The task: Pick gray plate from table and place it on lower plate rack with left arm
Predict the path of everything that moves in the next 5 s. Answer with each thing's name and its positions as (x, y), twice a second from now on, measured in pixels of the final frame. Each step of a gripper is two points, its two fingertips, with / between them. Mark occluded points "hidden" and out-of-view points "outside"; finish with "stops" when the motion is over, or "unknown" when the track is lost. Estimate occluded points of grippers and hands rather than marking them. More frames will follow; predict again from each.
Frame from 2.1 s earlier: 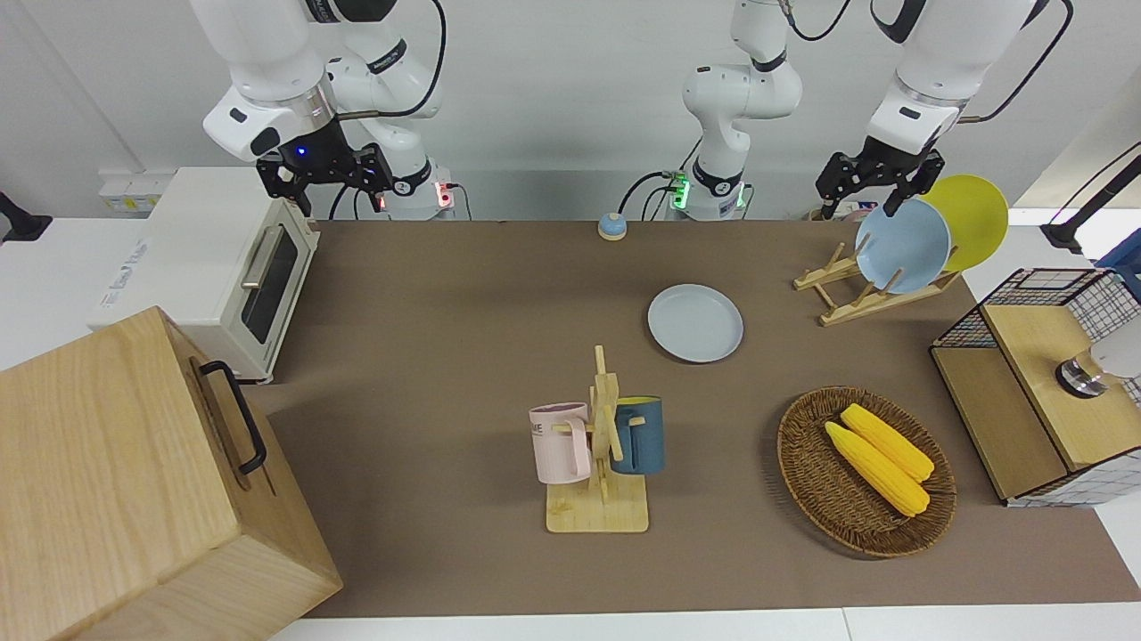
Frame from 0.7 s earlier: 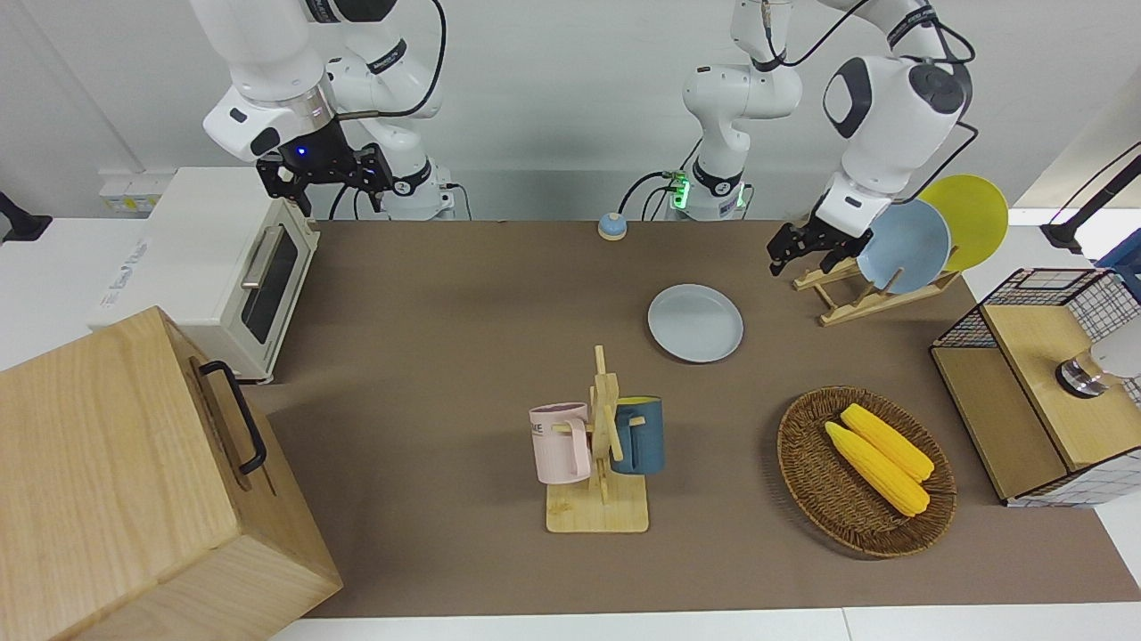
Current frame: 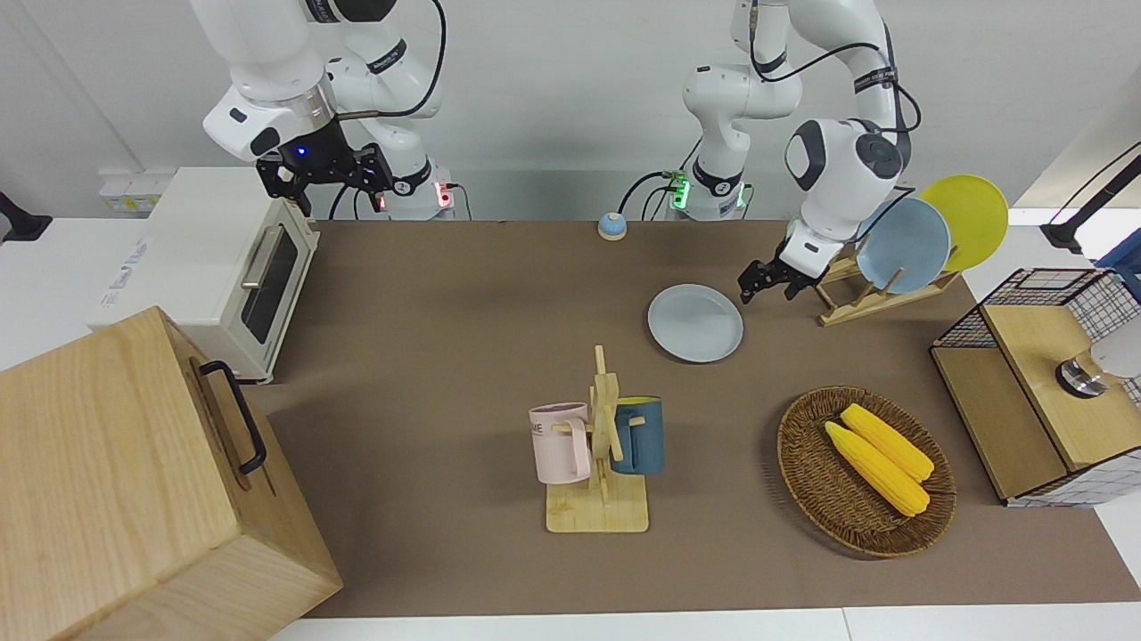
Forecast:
gray plate: (695, 322) (695, 322) (695, 322) (693, 322) (693, 323) (692, 324) (695, 317) (704, 301) (744, 279) (790, 259) (843, 240)
robot's left gripper: (746, 300)/(786, 296) (726, 314)/(764, 309) (719, 320)/(754, 315) (729, 321)/(737, 320) (731, 320)/(733, 320) (731, 320)/(733, 320) (739, 308)/(740, 308) (746, 291)/(748, 291) (792, 264)/(794, 264) (839, 239)/(841, 239) (889, 214)/(891, 213)

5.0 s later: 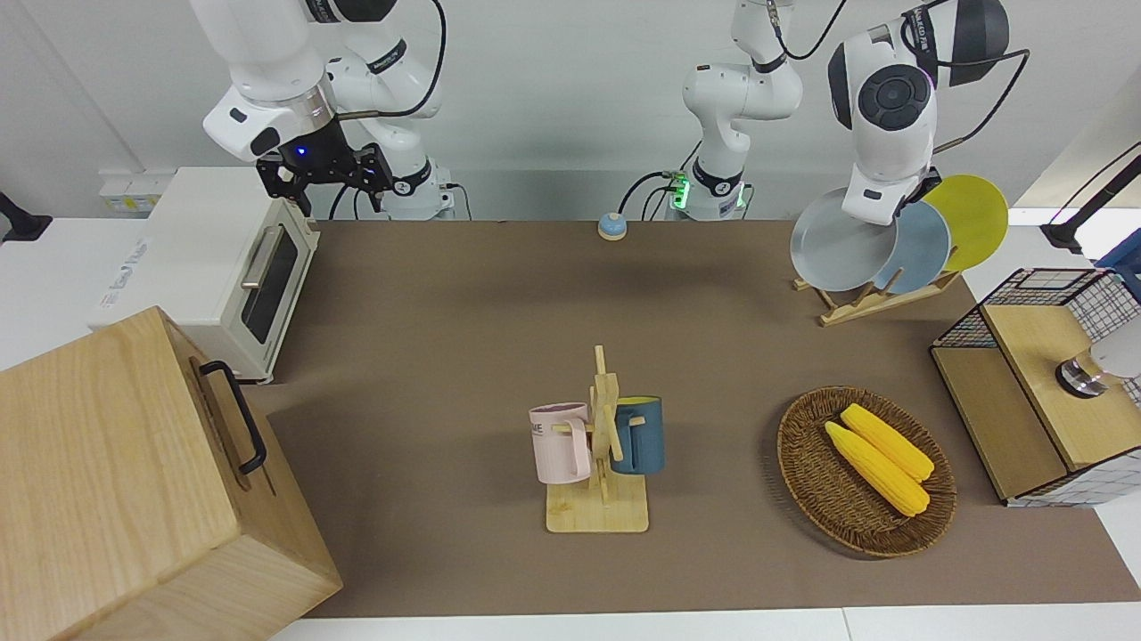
gray plate: (843, 240) (877, 235) (886, 239) (877, 246) (868, 256) (859, 263) (850, 270) stops
robot's left gripper: (889, 214)/(891, 213) (926, 199)/(929, 197) (930, 197)/(932, 196) (916, 207)/(918, 205) (905, 219)/(906, 217) (891, 230)/(893, 229) (881, 237)/(885, 233) (867, 247)/(900, 222) (854, 244)/(907, 219) (781, 274)/(832, 268) (790, 265)/(841, 269)

